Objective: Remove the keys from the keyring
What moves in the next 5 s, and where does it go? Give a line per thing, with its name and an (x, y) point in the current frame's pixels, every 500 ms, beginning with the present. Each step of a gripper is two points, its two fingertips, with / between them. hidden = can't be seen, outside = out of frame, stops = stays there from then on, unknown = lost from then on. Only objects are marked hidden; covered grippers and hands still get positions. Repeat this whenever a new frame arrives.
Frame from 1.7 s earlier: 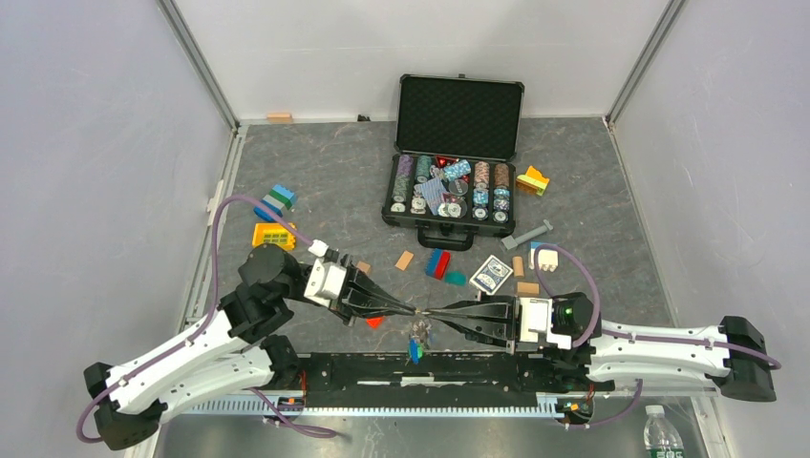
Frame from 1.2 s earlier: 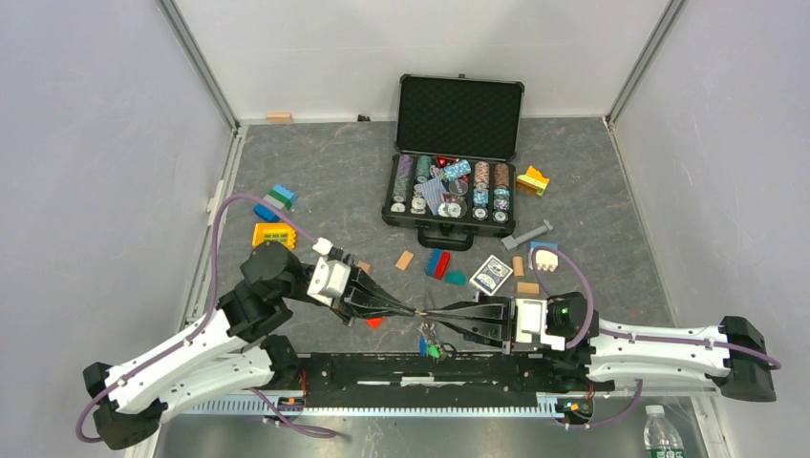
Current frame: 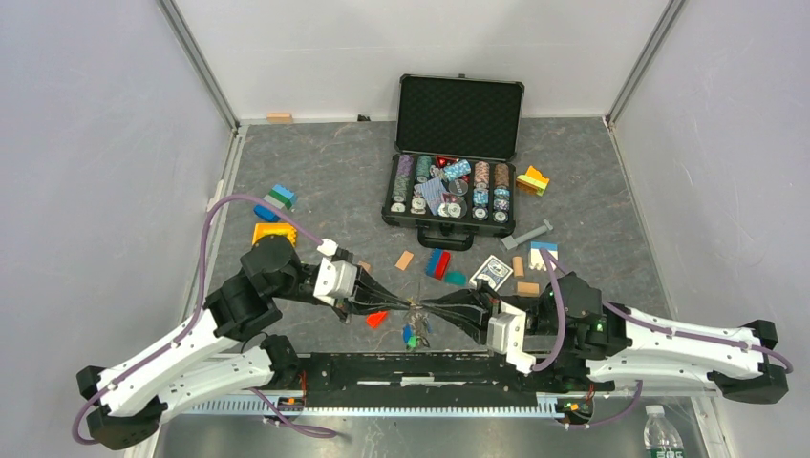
keyring with colour-tagged keys: (415, 326) (418, 322) (426, 320) (426, 319) (424, 320) (423, 311) (430, 315) (427, 316) (428, 312) (423, 321) (415, 320)
robot's left gripper: (410, 307)/(410, 307) (408, 301)/(408, 301) (407, 300)/(407, 300) (404, 294)/(404, 302) (413, 282)/(412, 294) (417, 282)/(415, 295) (417, 284)/(416, 292) (420, 285)/(419, 292) (422, 288)/(421, 291) (423, 289)/(423, 289) (416, 290)/(416, 290)
robot's right gripper: (420, 303)/(420, 303) (423, 297)/(423, 297) (427, 299)/(427, 299) (435, 301)/(435, 301) (426, 298)/(426, 298) (426, 288)/(426, 288) (430, 291)/(430, 291) (430, 289)/(430, 289) (428, 290)/(428, 290) (426, 291)/(426, 291) (425, 299)/(430, 279)

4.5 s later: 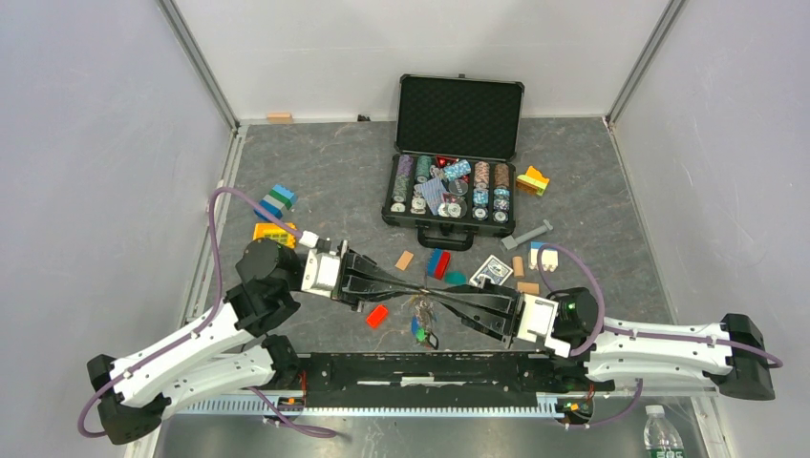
keyring with colour-tagged keys: (423, 321) (415, 320) (407, 317) (402, 318) (400, 320) (401, 318) (401, 319) (403, 325) (410, 321) (407, 327) (406, 328)
robot's left gripper: (423, 289)/(423, 289) (416, 290)/(416, 290) (407, 288)/(407, 288) (401, 295)/(401, 295) (400, 298)/(400, 298) (399, 299)/(399, 299) (389, 291)/(386, 308) (403, 289)/(402, 301) (399, 296)/(398, 308) (410, 300)/(409, 305) (412, 301)/(411, 305)
robot's right gripper: (426, 291)/(426, 291) (425, 299)/(430, 279) (410, 288)/(412, 271) (404, 298)/(405, 286) (403, 296)/(404, 285) (399, 294)/(399, 294) (408, 297)/(408, 297) (408, 306)/(408, 306) (415, 299)/(415, 299) (409, 301)/(409, 301) (406, 302)/(406, 302)

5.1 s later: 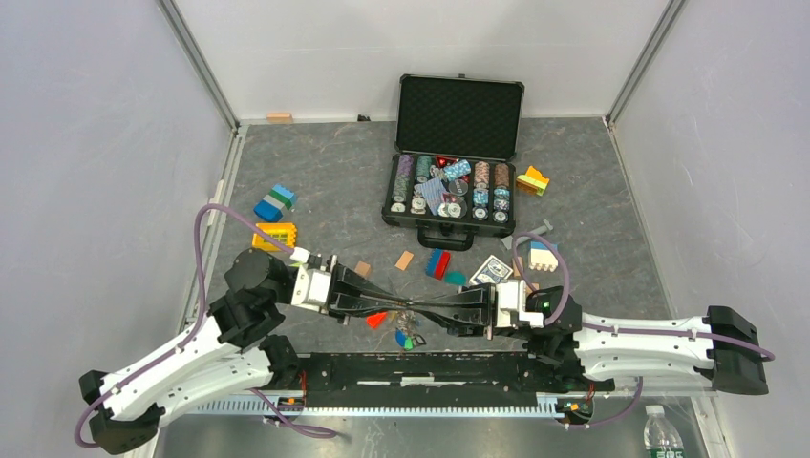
robot's right gripper: (406, 303)/(406, 303) (405, 303)/(405, 303) (405, 299)/(405, 297) (399, 294)/(399, 294) (401, 294)/(401, 294) (401, 293)/(402, 290) (404, 292)/(404, 292) (421, 295)/(421, 295) (421, 298)/(421, 298) stops

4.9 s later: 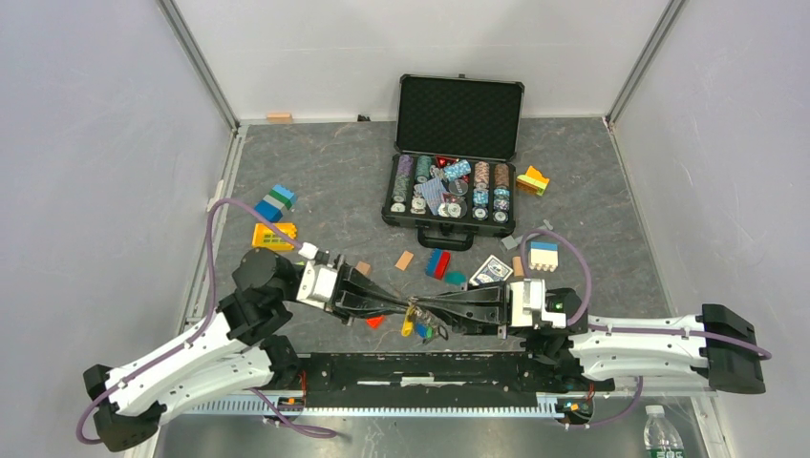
keyring with colour-tagged keys: (421, 321) (420, 324) (418, 325) (426, 297) (421, 285) (426, 287) (425, 309) (425, 324) (426, 330) (424, 347) (422, 348)
robot's left gripper: (414, 306)/(414, 307) (405, 295)/(405, 295) (405, 298)/(405, 298) (398, 296)/(398, 298) (403, 285)/(403, 289) (411, 278)/(411, 283) (407, 278)/(408, 282) (401, 297)/(400, 303) (393, 306)/(392, 317) (399, 309)/(396, 323) (406, 317)/(402, 331)
robot's right gripper: (415, 301)/(415, 301) (411, 306)/(411, 306) (413, 302)/(413, 302) (425, 271)/(425, 271) (422, 260)/(422, 260) (424, 263)/(424, 263) (417, 296)/(417, 296) (418, 307)/(418, 307) (422, 315)/(422, 315) (421, 333)/(421, 333) (420, 334)/(420, 334)

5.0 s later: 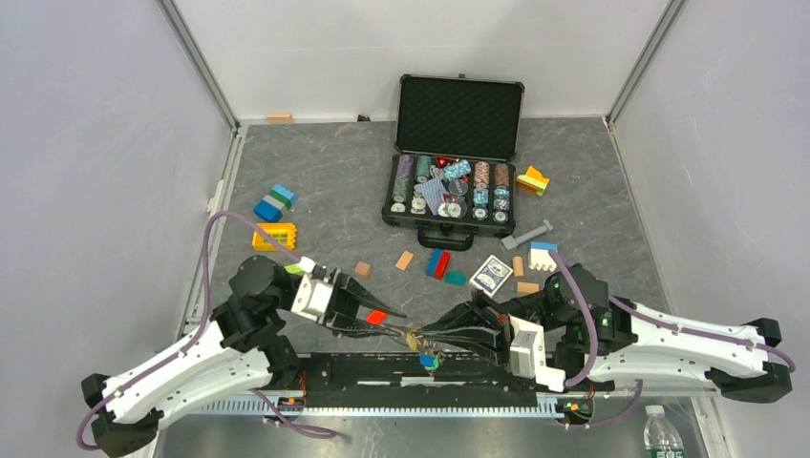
keyring with colour-tagged keys: (421, 348) (425, 347) (416, 331) (407, 316) (400, 309) (396, 321) (397, 330) (401, 341) (400, 351) stops
robot's left gripper: (407, 317)/(403, 331) (411, 330)/(411, 330) (403, 316)/(403, 316) (396, 299)/(396, 299) (391, 301)/(391, 301) (390, 311)/(390, 311) (392, 321)/(392, 321) (394, 329)/(394, 329) (395, 336)/(395, 336) (393, 343)/(393, 343) (401, 338)/(401, 338)
robot's right gripper: (419, 333)/(419, 333) (421, 332)/(421, 332) (423, 319)/(423, 319) (417, 302)/(417, 302) (409, 295)/(409, 295) (407, 300)/(407, 300) (411, 315)/(411, 315) (410, 326)/(410, 326) (409, 336)/(409, 336) (407, 345)/(407, 345) (408, 347)/(408, 347)

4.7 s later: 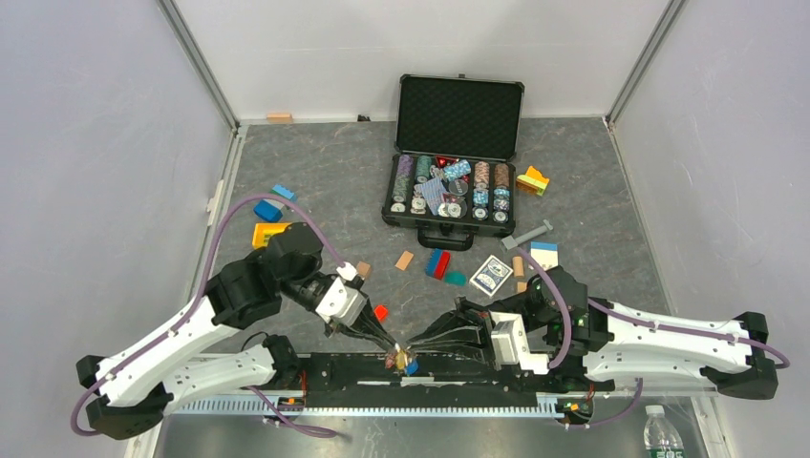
keyring with colour-tagged keys: (401, 359) (405, 354) (407, 348) (406, 339) (405, 336) (402, 336) (399, 338) stops
robot's left gripper: (396, 343)/(396, 343) (406, 334)/(406, 334) (406, 331)/(406, 331) (407, 320)/(407, 320) (407, 318)/(407, 318) (405, 318)/(405, 318) (403, 318)/(403, 318) (402, 318)/(402, 318) (399, 323)/(399, 323) stops
robot's right gripper: (408, 347)/(408, 347) (408, 345)/(408, 345) (408, 337)/(407, 332) (415, 315)/(412, 307) (415, 314)/(411, 301) (413, 313)/(411, 309) (414, 309)/(414, 309) (418, 311)/(416, 302) (415, 331)/(408, 311) (409, 328)/(406, 319) (418, 330)/(411, 313)

